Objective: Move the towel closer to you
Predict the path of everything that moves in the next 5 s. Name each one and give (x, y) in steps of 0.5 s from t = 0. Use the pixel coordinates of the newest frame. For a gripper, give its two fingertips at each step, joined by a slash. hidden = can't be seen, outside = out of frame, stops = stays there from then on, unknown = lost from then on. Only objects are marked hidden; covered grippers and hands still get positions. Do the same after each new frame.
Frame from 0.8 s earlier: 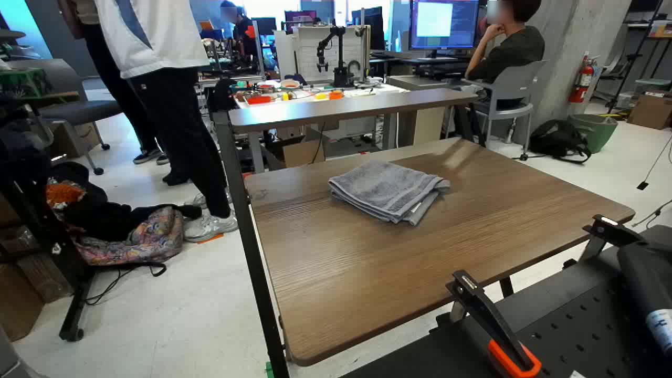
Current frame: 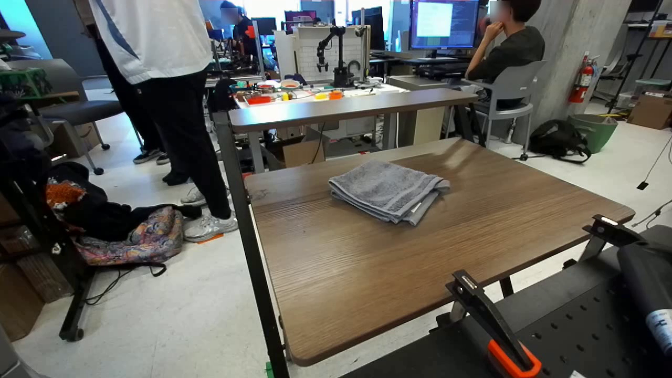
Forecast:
folded gray towel: (388, 191) (388, 191) (388, 191) (388, 191) (388, 191) (388, 191) (389, 192) (394, 194) (411, 202) (463, 219) (496, 228)
gripper: outside outside outside (481, 51)/(434, 40) (448, 129)/(405, 132) (429, 165)/(389, 170) (417, 180)/(379, 186) (420, 188)/(381, 194) (440, 195)/(400, 204) (497, 211)/(455, 224) (553, 219)/(514, 239)

